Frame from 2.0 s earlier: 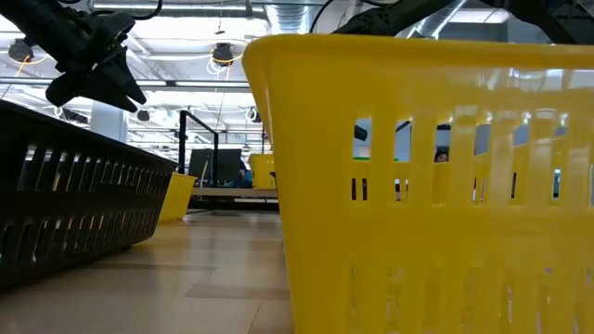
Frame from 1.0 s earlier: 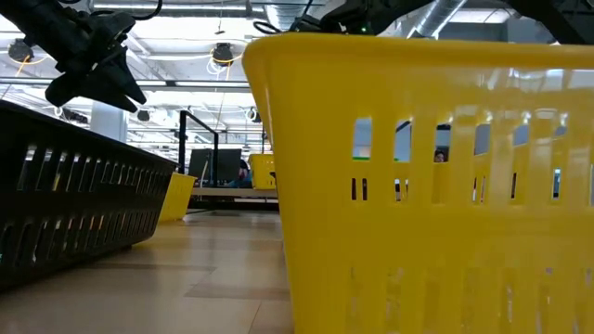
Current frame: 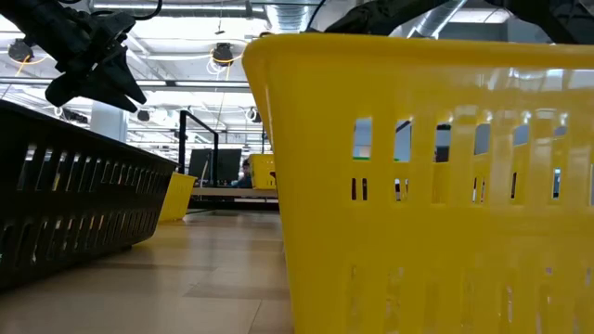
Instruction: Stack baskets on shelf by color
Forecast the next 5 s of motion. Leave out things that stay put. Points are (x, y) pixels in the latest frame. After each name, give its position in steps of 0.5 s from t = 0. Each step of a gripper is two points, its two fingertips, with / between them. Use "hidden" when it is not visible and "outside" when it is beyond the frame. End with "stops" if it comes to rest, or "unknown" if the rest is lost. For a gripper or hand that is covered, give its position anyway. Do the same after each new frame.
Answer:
yellow slotted basket: (280, 172) (280, 172) (282, 171) (282, 171) (282, 171) (282, 171) (282, 171) (283, 171) (287, 172) (292, 172) (292, 173)
robot's right gripper: (301, 159)/(301, 159) (291, 172)/(291, 172) (289, 173)/(289, 173) (287, 162)/(287, 162) (292, 163)/(292, 163) (292, 164)/(292, 164) (290, 164)/(290, 164) (286, 174)/(286, 174) (294, 175)/(295, 175) (300, 176)/(300, 176) (290, 151)/(290, 151)

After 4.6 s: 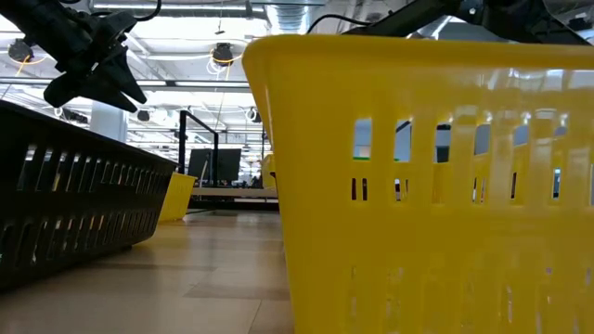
robot's left gripper: (137, 111)/(144, 104) (134, 112)/(140, 108) (108, 131)/(108, 131) (111, 122)/(111, 122) (126, 112)/(126, 112) (155, 109)/(155, 109) (122, 102)/(122, 102) (163, 89)/(163, 89) (242, 117)/(242, 117) (144, 92)/(144, 92) (91, 110)/(91, 110)
robot's right gripper: (299, 176)/(299, 176) (288, 135)/(288, 135) (326, 34)/(326, 34) outside outside (453, 11)/(453, 11) (438, 39)/(438, 39) (451, 28)/(451, 28) (451, 19)/(451, 19) (455, 15)/(455, 15) (455, 14)/(455, 14)

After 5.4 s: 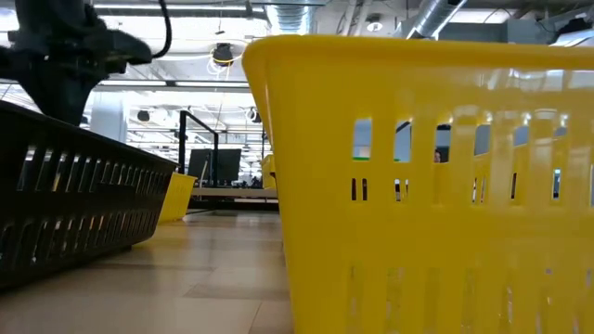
yellow slotted basket: (156, 197) (156, 197) (156, 197) (156, 197) (156, 197) (156, 197) (209, 109) (263, 22) hidden hidden hidden
robot's left gripper: (69, 138)/(69, 138) (82, 150)/(90, 150) (83, 156)/(102, 155) (91, 173)/(111, 171) (94, 174)/(113, 172) (77, 195)/(97, 194) (164, 137)/(164, 137) (244, 39)/(244, 39) (249, 69)/(249, 69) (289, 113)/(289, 113) (271, 120)/(271, 120)
robot's right gripper: (453, 15)/(453, 15) (440, 21)/(440, 21) (438, 20)/(438, 20) (438, 20)/(438, 20) (438, 19)/(438, 19) (437, 19)/(437, 19) (437, 19)/(437, 19) (440, 20)/(440, 20) outside outside outside

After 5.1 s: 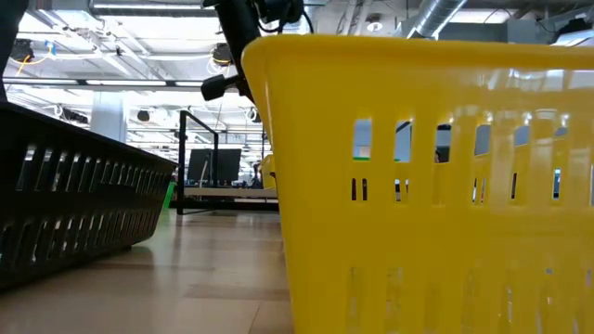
yellow slotted basket: hidden hidden hidden hidden hidden (294, 148) (293, 155) (292, 163) stops
robot's left gripper: (270, 120)/(270, 120) (268, 131)/(268, 131) (267, 135)/(267, 135) (265, 137)/(265, 137) (266, 137)/(266, 137) (266, 136)/(270, 135) (268, 133)/(283, 130) (303, 97)/(309, 93) (303, 82)/(306, 81) (282, 152)/(297, 149) (270, 152)/(290, 149)

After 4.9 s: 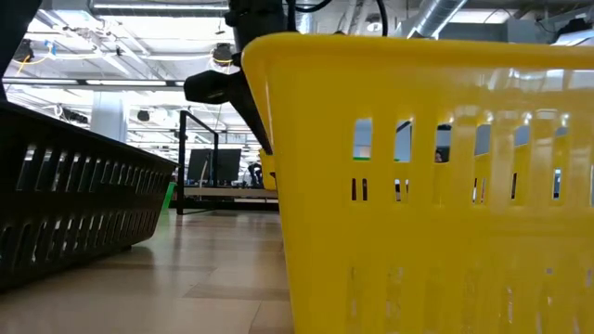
black slotted basket: hidden hidden hidden hidden (367, 158) hidden (249, 92) (229, 108) (234, 134) (236, 148) (233, 155)
robot's left gripper: (271, 152)/(290, 148) (263, 158)/(287, 155) (270, 186)/(294, 184) (288, 198)/(293, 197) (303, 79)/(303, 79) (254, 79)/(254, 79) (235, 71)/(235, 71) (209, 103)/(209, 103) (212, 127)/(212, 127) (213, 140)/(213, 140) (209, 153)/(209, 153)

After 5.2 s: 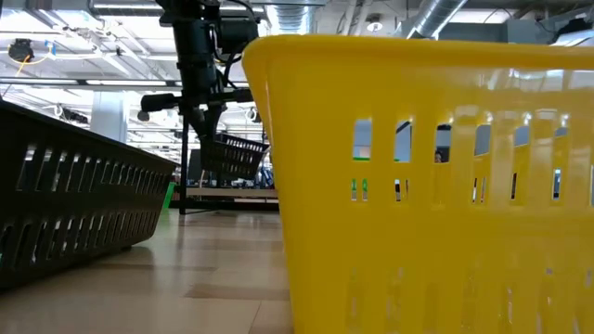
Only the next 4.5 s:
black slotted basket: (234, 156) (232, 160) (233, 168) (233, 172) (233, 172) (233, 172) (233, 172) (233, 172) (233, 172) hidden
black slotted basket: (76, 195) (76, 195) (76, 195) (76, 195) (76, 195) (76, 195) (76, 195) (76, 195) (82, 191) (113, 170)
robot's left gripper: (209, 153)/(209, 153) (207, 152)/(210, 152) (218, 129)/(231, 128) (157, 78)/(172, 78) (24, 27)/(57, 29) outside/(37, 61) outside/(10, 103) outside/(2, 119) outside outside

